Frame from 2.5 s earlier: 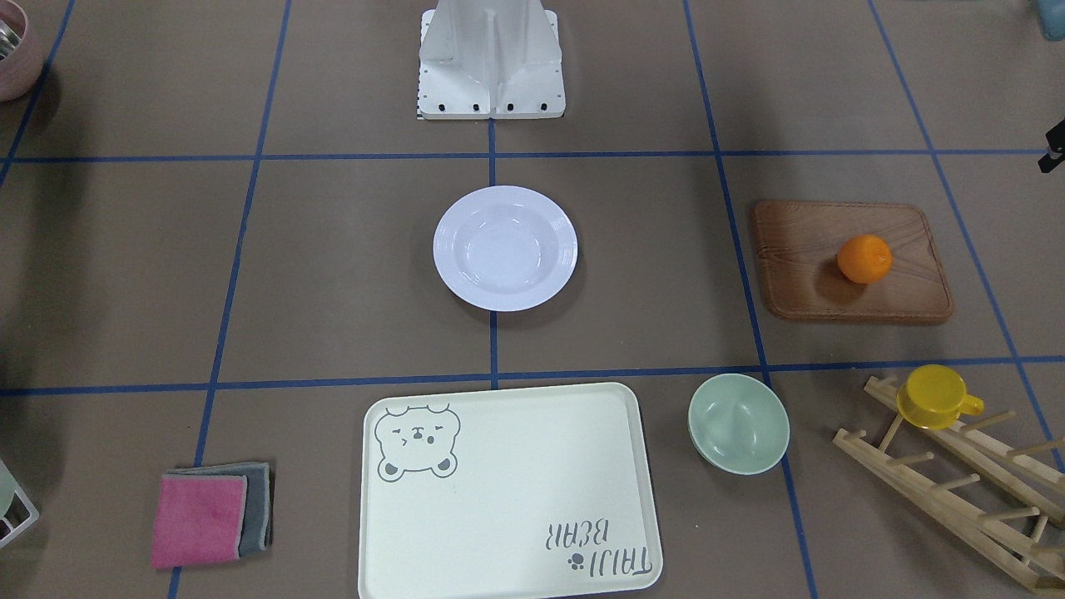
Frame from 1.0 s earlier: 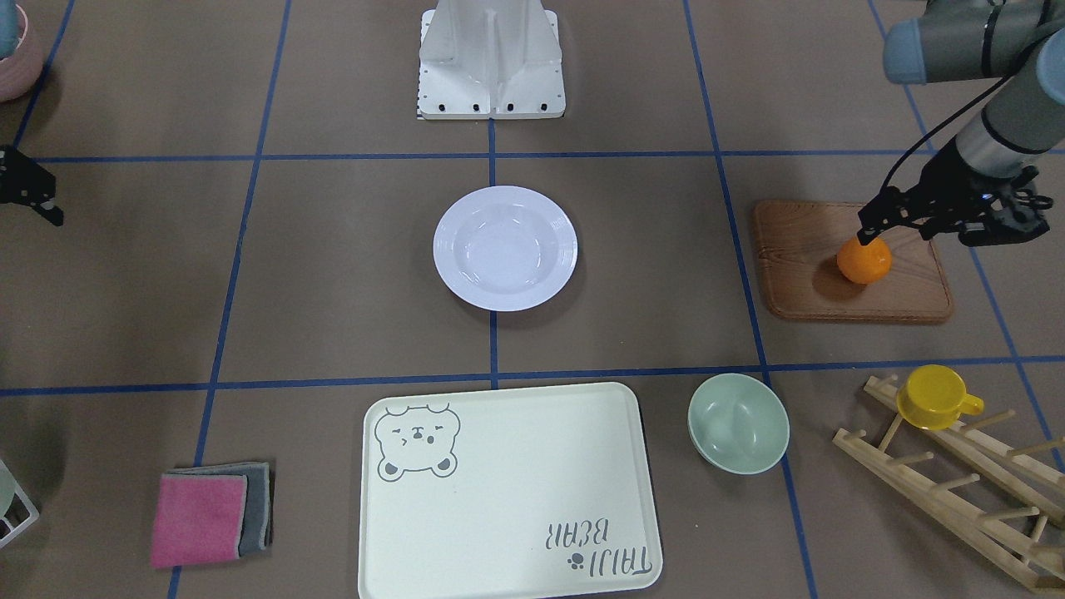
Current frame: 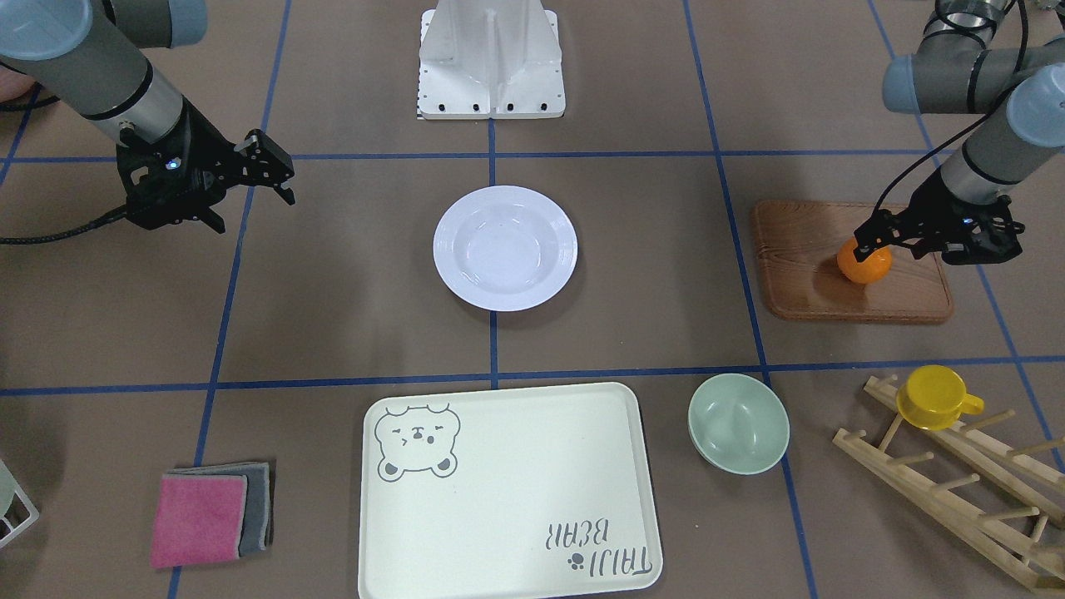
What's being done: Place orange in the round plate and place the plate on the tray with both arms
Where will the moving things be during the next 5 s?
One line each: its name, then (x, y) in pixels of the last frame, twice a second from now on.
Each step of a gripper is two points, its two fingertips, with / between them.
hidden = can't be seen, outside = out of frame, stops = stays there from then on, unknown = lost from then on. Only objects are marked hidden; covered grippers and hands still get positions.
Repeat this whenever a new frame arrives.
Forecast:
orange: (864, 258) (862, 259) (861, 259) (840, 253) (786, 235) (700, 235) (612, 237) (523, 240) (519, 235) stops
robot's left gripper: (913, 254)/(859, 255) (899, 264)/(847, 267) (889, 270)/(842, 272) (869, 268)/(830, 270) (814, 245)/(771, 251) (663, 212)/(619, 222) (568, 214)/(523, 226) (552, 230)/(506, 240) (571, 222)/(514, 232) (678, 205)/(616, 207) (741, 203)/(677, 202)
robot's right gripper: (289, 201)/(225, 228) (288, 201)/(224, 228) (287, 201)/(223, 227) (287, 200)/(224, 226) (317, 185)/(257, 212) (375, 160)/(320, 186) (388, 165)/(335, 192) (395, 171)/(345, 199) (426, 180)/(379, 208) (430, 201)/(380, 219) (436, 233)/(393, 249)

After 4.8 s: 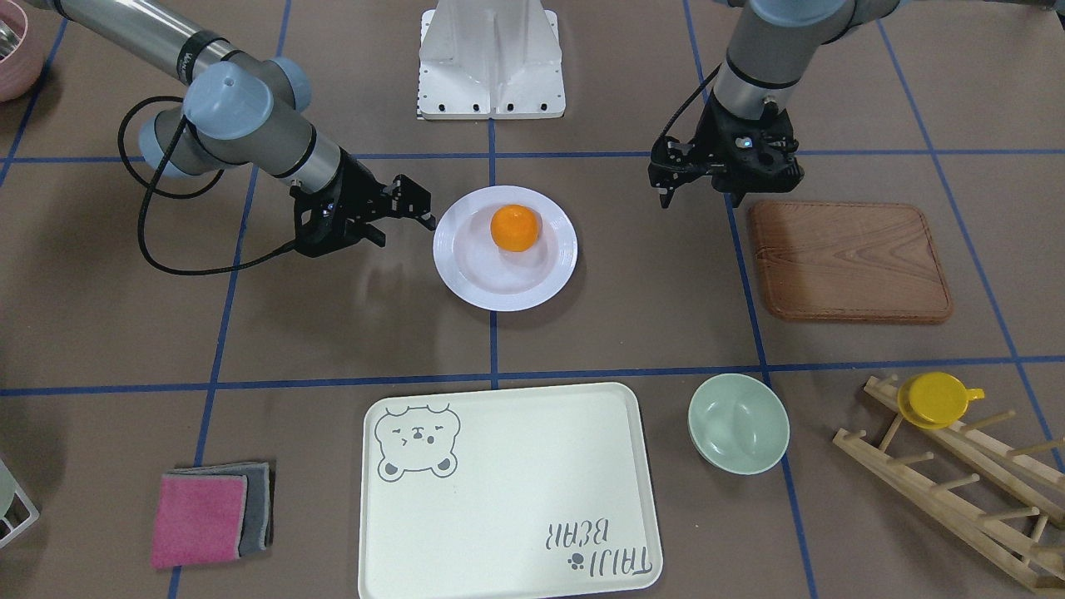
orange: (516, 228) (518, 230) (520, 233) (522, 235) (522, 235) (526, 234) (530, 234) (534, 233) (544, 232) (548, 237) (545, 248)
white round plate: (504, 248) (504, 248) (504, 248) (504, 248) (504, 248) (508, 247) (512, 247) (516, 246) (525, 244) (526, 246) (519, 252)
robot's right gripper: (431, 226)/(385, 242) (440, 234)/(401, 250) (442, 229)/(411, 244) (454, 223)/(424, 238) (457, 226)/(431, 238) (458, 229)/(435, 241) (459, 237)/(439, 247) (464, 237)/(449, 244) (466, 233)/(461, 235) (475, 220)/(473, 221) (468, 219)/(467, 220)

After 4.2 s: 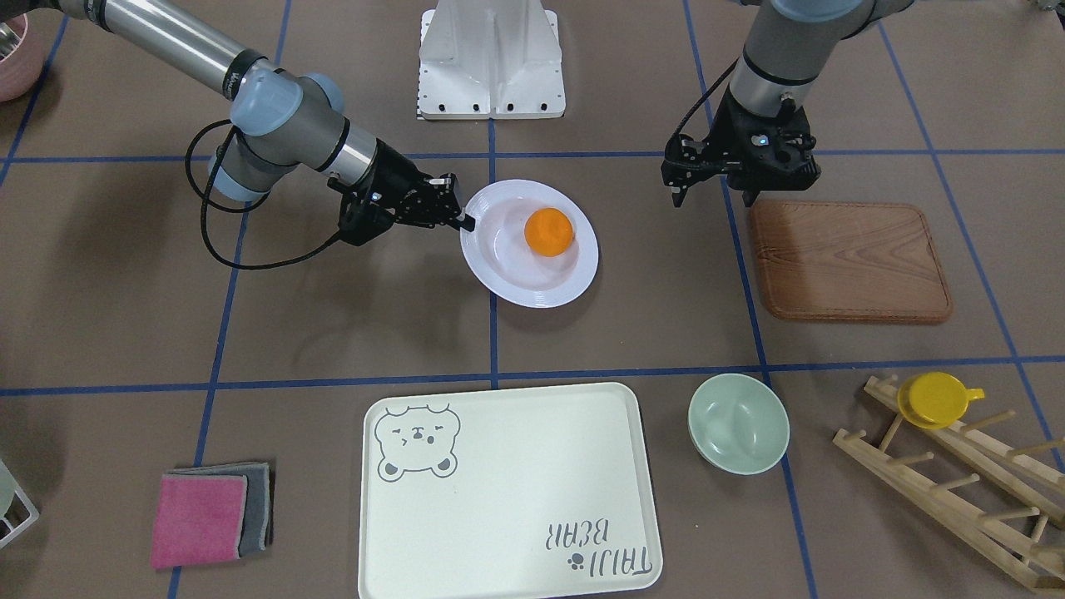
orange: (549, 231) (546, 243) (543, 254) (540, 270) (526, 339) (513, 409) (515, 439) (524, 455) (519, 464) (492, 463) (468, 462)
white round plate: (529, 243) (522, 249) (516, 255) (508, 266) (495, 332) (481, 398) (485, 427) (496, 442) stops
robot's left gripper: (744, 202)/(680, 202) (744, 202)/(679, 201) (750, 202)/(685, 201) (804, 216)/(735, 214) (930, 245)/(853, 238) (976, 257)/(895, 249) stops
robot's right gripper: (471, 228)/(467, 230) (473, 218)/(471, 219) (464, 217)/(462, 218) (447, 235)/(446, 236) (407, 302)/(406, 303) (418, 350)/(417, 350) (446, 384)/(445, 384) (457, 396)/(456, 396) (457, 399)/(455, 399) (470, 368)/(445, 374) (447, 290)/(417, 304)

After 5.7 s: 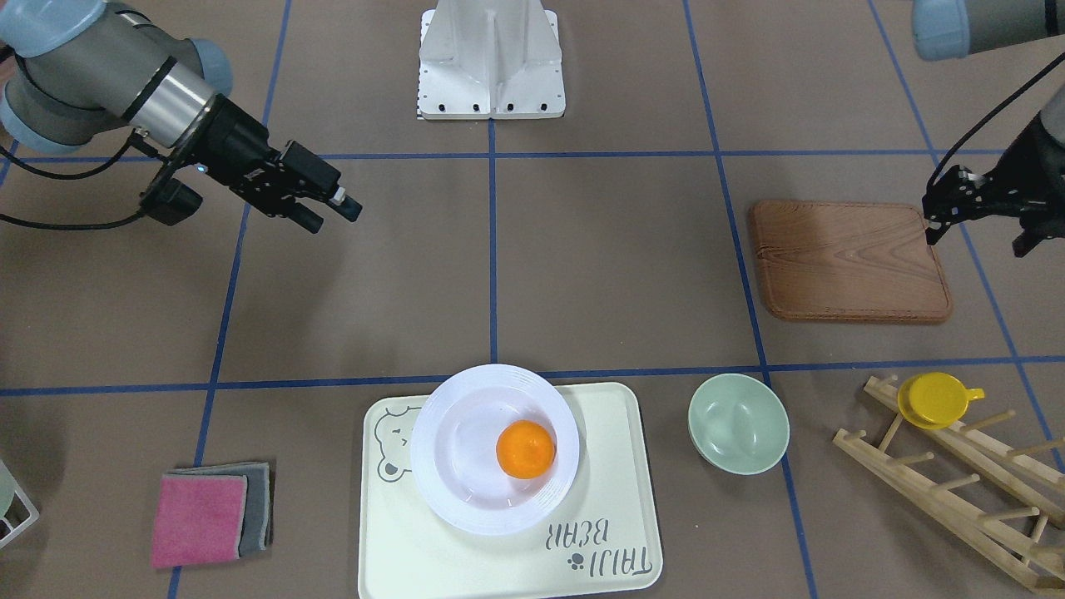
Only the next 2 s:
robot's left gripper: (1015, 250)/(934, 238) outside/(1006, 207) outside/(1022, 195) outside/(1040, 197) outside/(1061, 189)
robot's right gripper: (353, 216)/(317, 229) (207, 237)/(163, 252) (71, 250)/(13, 258) outside outside

